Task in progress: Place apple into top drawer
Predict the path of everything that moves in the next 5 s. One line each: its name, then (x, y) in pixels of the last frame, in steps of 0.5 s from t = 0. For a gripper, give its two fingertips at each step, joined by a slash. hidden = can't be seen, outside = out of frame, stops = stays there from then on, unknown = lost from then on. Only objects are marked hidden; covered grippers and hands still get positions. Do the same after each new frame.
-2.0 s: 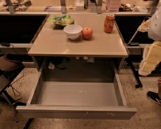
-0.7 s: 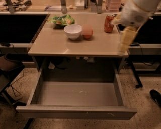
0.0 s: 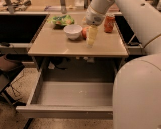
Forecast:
robot gripper: (89, 47)/(83, 22) (91, 45)/(86, 21) (91, 46)/(86, 23) (89, 46)/(84, 25) (85, 36)/(81, 14) (83, 28)/(78, 4) (83, 30)/(82, 6) (84, 35)/(87, 13) (85, 36)/(89, 15) (86, 42)/(90, 22) (86, 46)/(90, 28)

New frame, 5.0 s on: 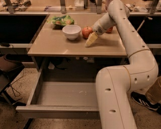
red apple: (88, 33) (87, 33) (86, 34) (86, 34) (85, 36) (98, 24) (117, 11) (117, 12) (119, 13) stops
robot gripper: (86, 46)/(90, 28) (86, 46)/(89, 29) (87, 46)/(88, 30) (86, 45)/(87, 31) (86, 44)/(86, 33) (99, 32)/(99, 22) (116, 22)/(117, 11) (116, 23)/(116, 12) (116, 22)/(119, 14) (117, 22)/(120, 14) (115, 22)/(118, 15)

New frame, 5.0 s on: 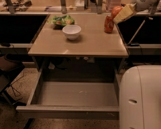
red apple: (119, 14) (134, 9) (139, 6) (140, 8) (144, 15) (144, 13) (145, 10) (134, 16) (134, 19) (122, 36) (118, 45)
robot gripper: (115, 22)/(118, 15) (129, 16)/(136, 16) (134, 12)/(143, 15) (135, 14)/(143, 16) (140, 24)/(146, 21) (138, 24)/(144, 19) (138, 22)/(143, 13) (127, 29)/(132, 17) (126, 34)/(132, 20) (115, 49)/(121, 36) (112, 57)/(117, 44)

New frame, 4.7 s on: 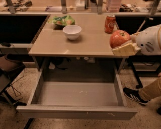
red apple: (120, 40) (117, 47) (111, 57) (104, 69) (97, 82) (91, 83) (88, 84) (88, 84) (88, 84) (90, 88) (95, 99)
robot gripper: (113, 53)/(119, 40) (111, 59)/(117, 46) (106, 69)/(111, 57) (99, 80)/(104, 69) (92, 92)/(98, 81) (86, 92)/(92, 82) (84, 92)/(90, 83) (84, 93)/(89, 84) (84, 93)/(89, 84) (83, 94)/(91, 82) (80, 98)/(98, 78)

